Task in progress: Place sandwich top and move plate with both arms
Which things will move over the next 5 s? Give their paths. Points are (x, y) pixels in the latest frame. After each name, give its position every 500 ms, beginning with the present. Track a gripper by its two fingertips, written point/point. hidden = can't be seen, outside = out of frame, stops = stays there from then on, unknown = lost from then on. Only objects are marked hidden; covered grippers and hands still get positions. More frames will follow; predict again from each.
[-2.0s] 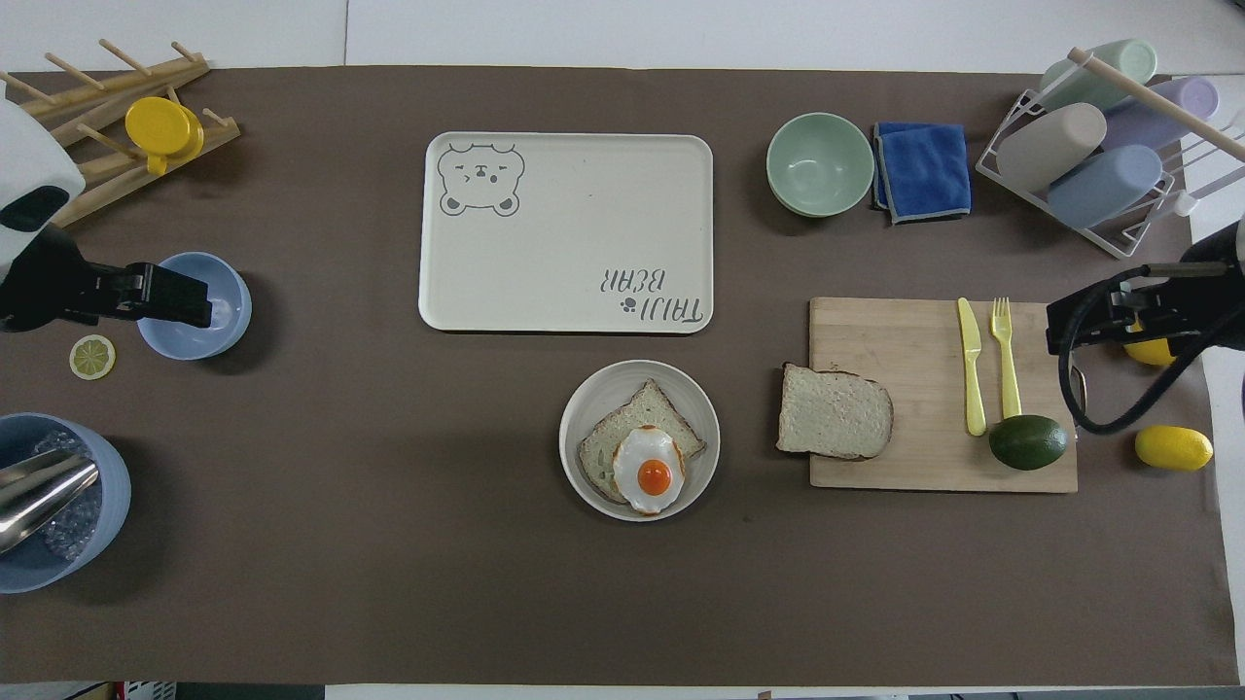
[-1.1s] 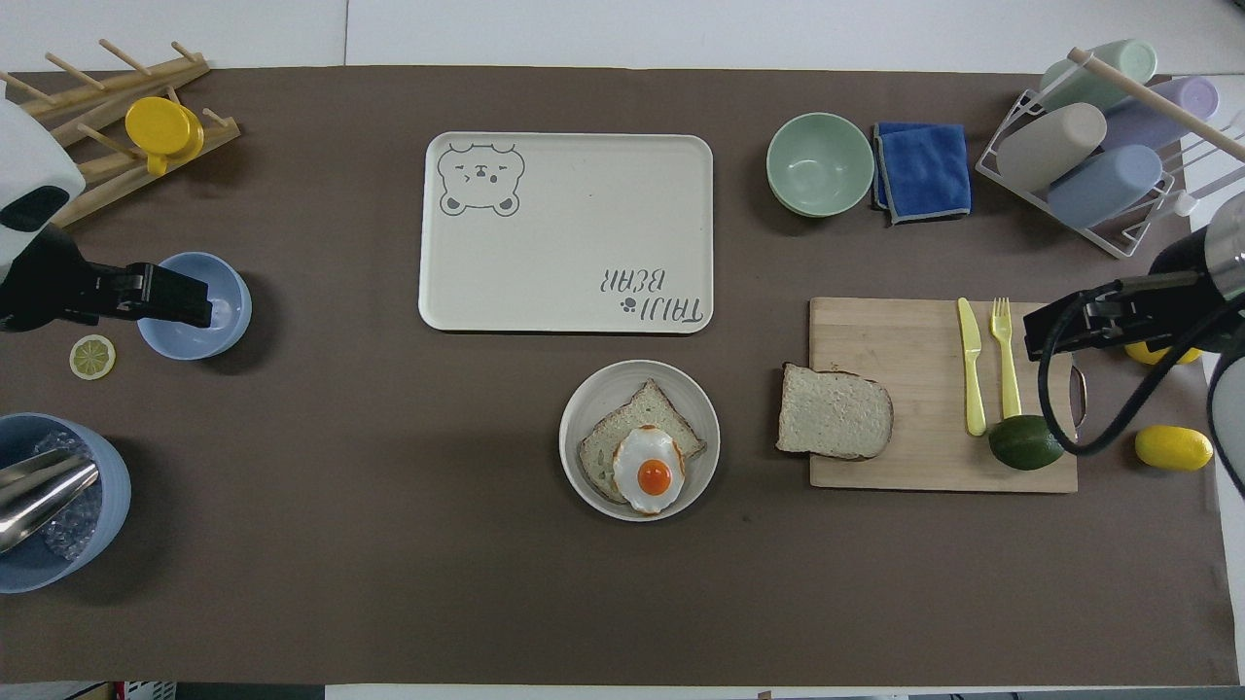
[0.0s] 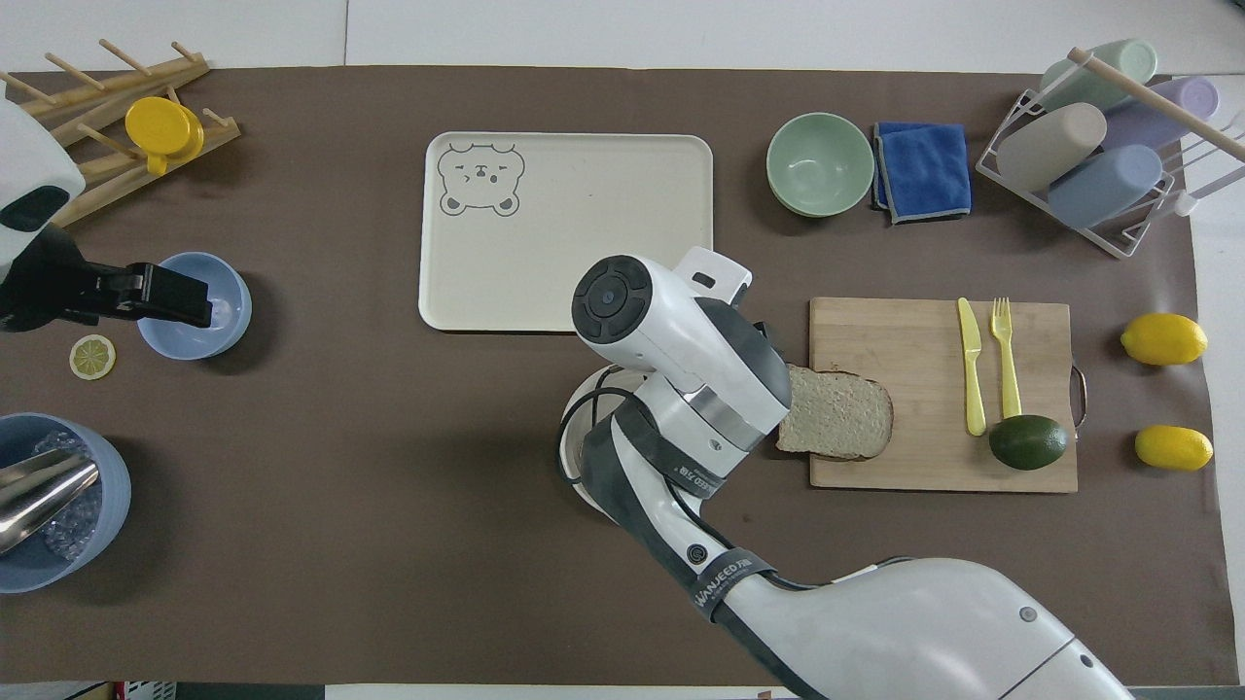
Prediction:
plain bread slice: (835, 412) (835, 412) (835, 412) (835, 412) (833, 411) (824, 402) (738, 413) (663, 432) (647, 430) (639, 430) (636, 430)
robot's right gripper: (761, 354)/(693, 374) (801, 375)/(734, 388) (817, 389)/(750, 403) (828, 399)/(764, 415) (821, 409)/(773, 422) (803, 411)/(795, 414) (718, 417)/(713, 419) (640, 443)/(635, 446) (614, 441)/(592, 450) (720, 387)/(635, 399) (1039, 351)/(929, 356)

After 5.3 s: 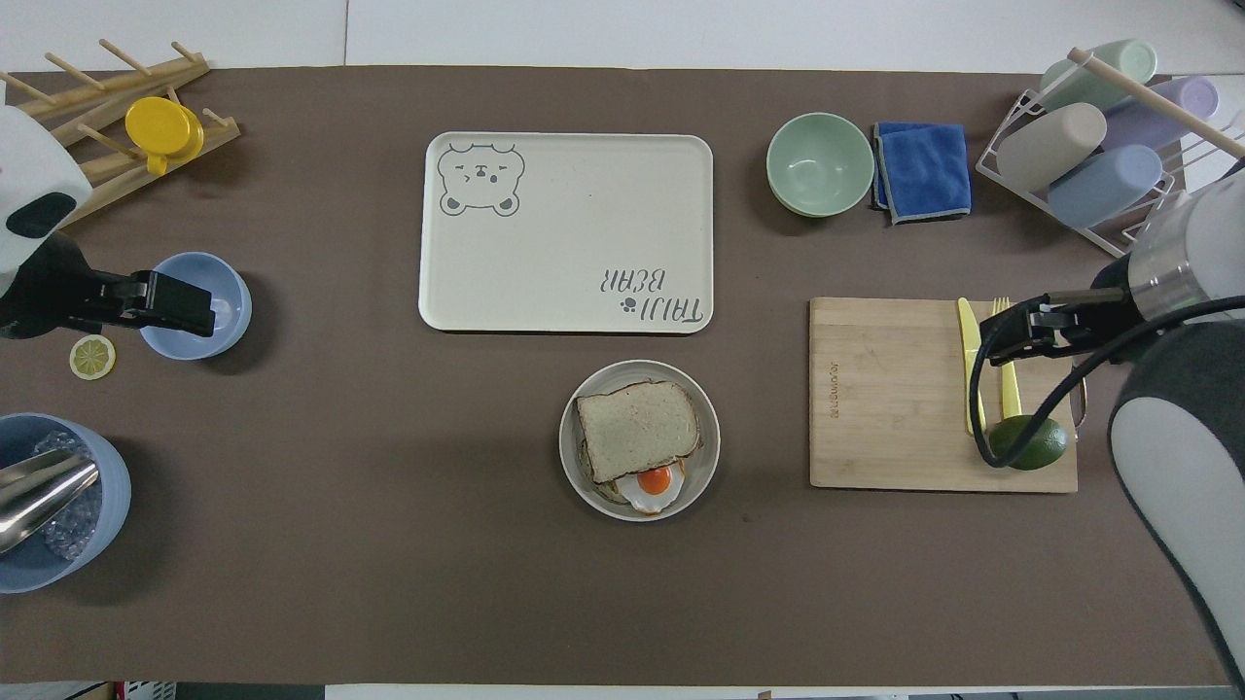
robot's left gripper: (200, 319)/(93, 319) (301, 354)/(202, 346) (500, 395)/(418, 392) (536, 406)/(463, 404) (566, 432)/(497, 429) (569, 438)/(511, 440) (579, 448)/(528, 449) (580, 454)/(536, 455) (583, 456)/(552, 456) (579, 453)/(569, 453) (558, 436)/(551, 436)
robot's right gripper: (1109, 350)/(997, 352) (1154, 349)/(1038, 347) (1198, 348)/(1083, 352) (1221, 350)/(1103, 355) (1229, 346)/(1112, 354) outside/(1133, 346) outside/(1145, 335) stops

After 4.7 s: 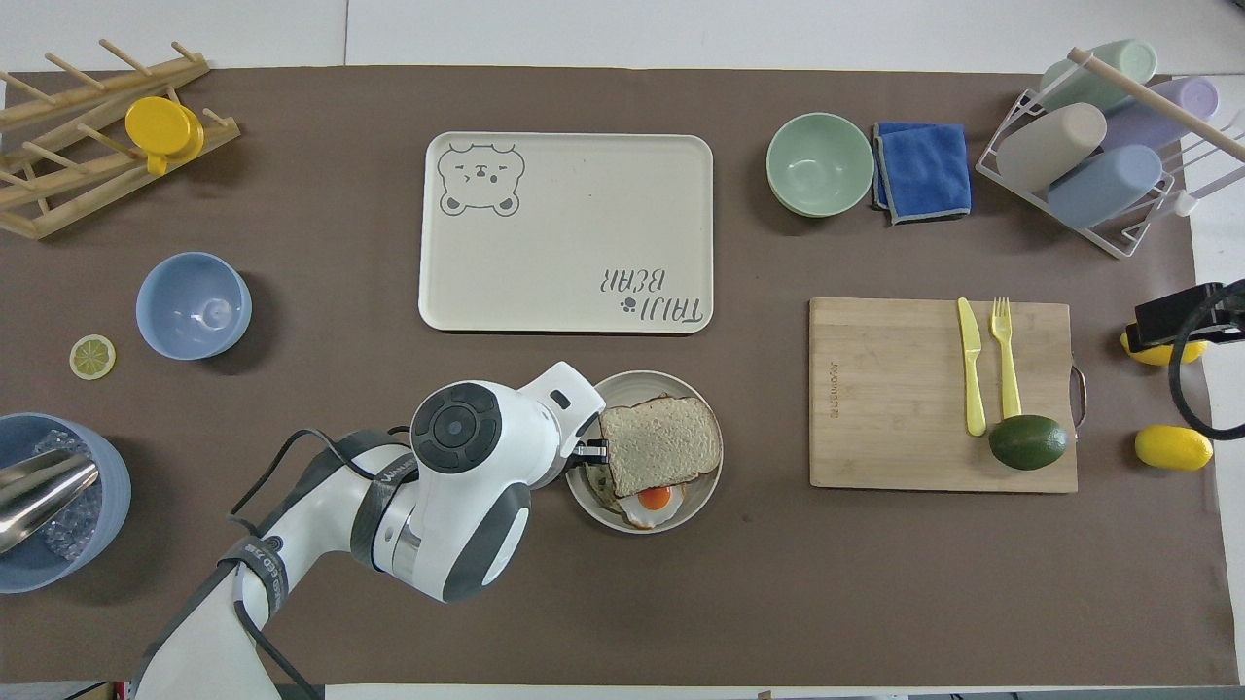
plain bread slice: (659, 443) (634, 412) (630, 376) (616, 322) (595, 260) (586, 226) (584, 228) stops
round white plate: (642, 451) (614, 420) (606, 386) (593, 335) (574, 273) (567, 241) stops
bread slice with fried egg: (644, 463) (616, 433) (611, 397) (599, 344) (580, 282) (573, 248) stops
robot's left gripper: (577, 451)/(567, 452) (545, 419)/(538, 419) (522, 375)/(518, 375) (516, 347)/(513, 348) (490, 278)/(487, 279) (489, 250)/(486, 251) (491, 251)/(488, 252) (501, 249)/(473, 260) (465, 218)/(402, 243) (286, 220)/(195, 236) (193, 303)/(82, 319)

